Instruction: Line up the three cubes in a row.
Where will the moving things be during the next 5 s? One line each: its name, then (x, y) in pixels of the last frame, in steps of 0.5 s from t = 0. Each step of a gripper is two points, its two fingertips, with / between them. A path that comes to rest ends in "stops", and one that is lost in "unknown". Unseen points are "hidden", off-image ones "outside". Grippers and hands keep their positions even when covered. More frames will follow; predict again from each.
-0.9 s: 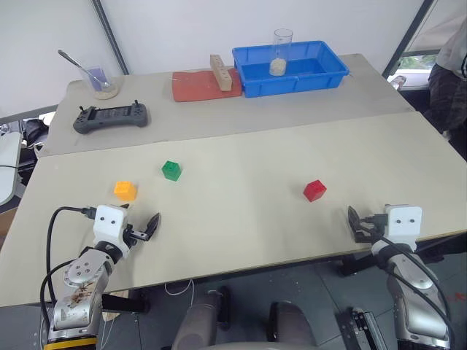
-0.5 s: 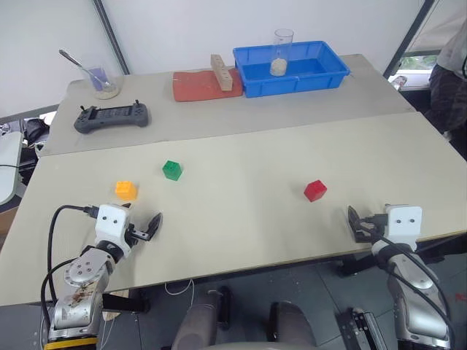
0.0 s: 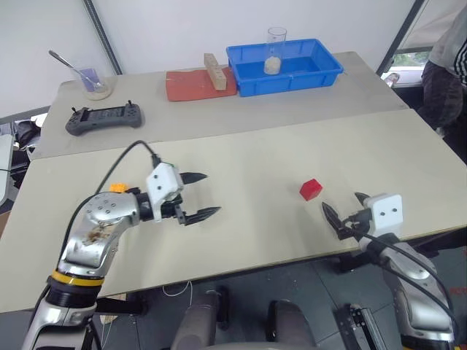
red cube: (311, 190) (311, 190) (312, 191) (310, 197) (305, 209) (300, 220) (301, 221) stops
green cube: hidden (167, 171) (167, 171) (167, 171) (168, 171) (169, 171) (171, 171) (178, 168) (177, 167) (194, 177) (250, 217)
yellow cube: (120, 192) (120, 192) (120, 192) (120, 192) (121, 192) (123, 192) (124, 191) (131, 187) stops
left gripper: (221, 207)/(208, 176) (249, 219)/(241, 185) (248, 222)/(240, 188) (246, 229)/(240, 194) (243, 241)/(238, 204) (239, 253)/(236, 214) (223, 209)/(206, 183) (196, 175)/(166, 167) (194, 168)/(167, 163) (201, 180)/(188, 174) (254, 226)/(250, 210)
right gripper: (323, 202)/(355, 192) (304, 192)/(333, 183) (305, 195)/(325, 185) (304, 204)/(314, 192) (304, 219)/(308, 198) (304, 234)/(301, 205) (316, 217)/(319, 187) (266, 171)/(282, 139) (262, 167)/(280, 137) (271, 179)/(288, 148) (301, 218)/(309, 185)

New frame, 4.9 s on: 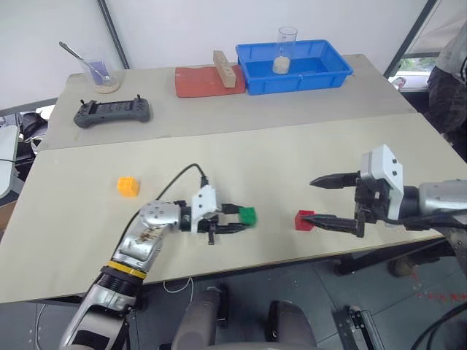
green cube: (247, 217) (263, 220) (267, 222) (265, 221) (266, 222) (266, 222) (264, 221) stops
yellow cube: (128, 187) (128, 187) (128, 187) (124, 188) (126, 188) (126, 188) (157, 199) (196, 212) (221, 221) stops
left gripper: (250, 225)/(247, 209) (267, 228)/(263, 213) (271, 236)/(264, 208) (221, 211)/(201, 188) (158, 195)/(125, 191) (141, 183)/(107, 184) (168, 197)/(145, 192) (204, 217)/(193, 205) (226, 230)/(223, 213) (225, 233)/(222, 210) (211, 222)/(206, 190)
right gripper: (300, 217)/(309, 184) (303, 223)/(312, 189) (302, 223)/(311, 189) (281, 206)/(290, 170) (253, 184)/(263, 146) (244, 179)/(254, 141) (256, 190)/(266, 152) (272, 203)/(281, 165) (281, 214)/(290, 175) (282, 216)/(290, 177) (296, 217)/(303, 181)

